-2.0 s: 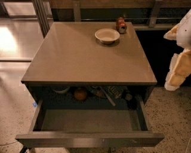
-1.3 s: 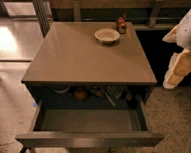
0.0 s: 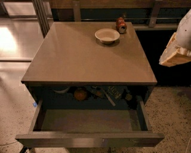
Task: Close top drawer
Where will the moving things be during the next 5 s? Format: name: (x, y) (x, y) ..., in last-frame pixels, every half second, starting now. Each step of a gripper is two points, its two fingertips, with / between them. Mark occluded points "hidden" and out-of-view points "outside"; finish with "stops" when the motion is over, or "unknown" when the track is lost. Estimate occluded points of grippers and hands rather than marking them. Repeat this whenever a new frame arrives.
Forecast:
robot gripper with yellow fingers: (160, 62)/(161, 64) (160, 63)/(161, 65) (160, 69)/(161, 71) (160, 89)/(161, 91) (161, 99)/(162, 101) (162, 104)/(163, 106) (164, 109)/(164, 111) (163, 116)/(165, 118) (164, 122)/(166, 125) (166, 130)/(167, 133) (171, 149)/(172, 152)

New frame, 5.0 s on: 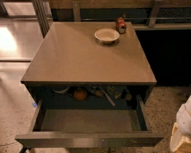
robot gripper with yellow fingers: (171, 149)/(172, 152) (172, 152)/(174, 152) (169, 152)/(171, 152) (163, 152)/(165, 152) (158, 152)/(159, 152) (152, 152)/(154, 152) (151, 152)/(153, 152) (146, 152)/(148, 152) (142, 152)/(143, 152) (137, 152)/(139, 152) (135, 149)/(139, 152)

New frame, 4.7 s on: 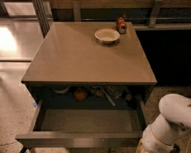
gray top drawer: (90, 116) (91, 114) (91, 112) stops
robot gripper with yellow fingers: (136, 152)/(137, 152) (135, 147)/(139, 152) (134, 140)/(141, 152) (134, 137)/(142, 152) (135, 141)/(139, 152) (134, 145)/(137, 152) (133, 149)/(135, 152) (132, 151)/(134, 152) stops

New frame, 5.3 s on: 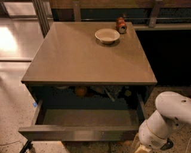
gray top drawer: (91, 111) (91, 111) (91, 111) (91, 106) stops
robot gripper with yellow fingers: (131, 150)/(132, 152) (131, 150)/(132, 152) (130, 146)/(134, 152) (131, 133)/(137, 152) (130, 138)/(135, 152) (130, 147)/(133, 152) (131, 150)/(132, 152) (129, 149)/(131, 152) (128, 149)/(130, 152) (127, 148)/(128, 151) (123, 143)/(124, 145)

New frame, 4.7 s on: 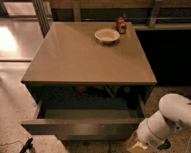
gray top drawer: (91, 106) (91, 106) (91, 106) (91, 106) (91, 98) stops
robot gripper with yellow fingers: (126, 147)/(127, 150) (122, 140)/(123, 143) (120, 138)/(121, 141) (120, 138)/(120, 141) (126, 119)/(124, 152) (123, 125)/(121, 152) (121, 132)/(120, 146) (120, 138)/(120, 140) (118, 134)/(118, 136) (116, 131)/(116, 133) (115, 129)/(115, 131)

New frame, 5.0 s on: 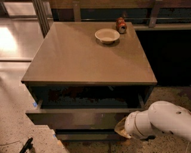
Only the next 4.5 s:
gray top drawer: (91, 98) (91, 98) (91, 98) (91, 98) (91, 98) (91, 94) (91, 91) stops
robot gripper with yellow fingers: (115, 129)/(115, 131) (115, 129)/(115, 130) (113, 126)/(113, 128) (111, 124)/(111, 126) (111, 124)/(111, 126) (116, 115)/(110, 136) (119, 107)/(109, 142) (116, 112)/(109, 136) (112, 121)/(111, 126) (112, 123)/(112, 125)

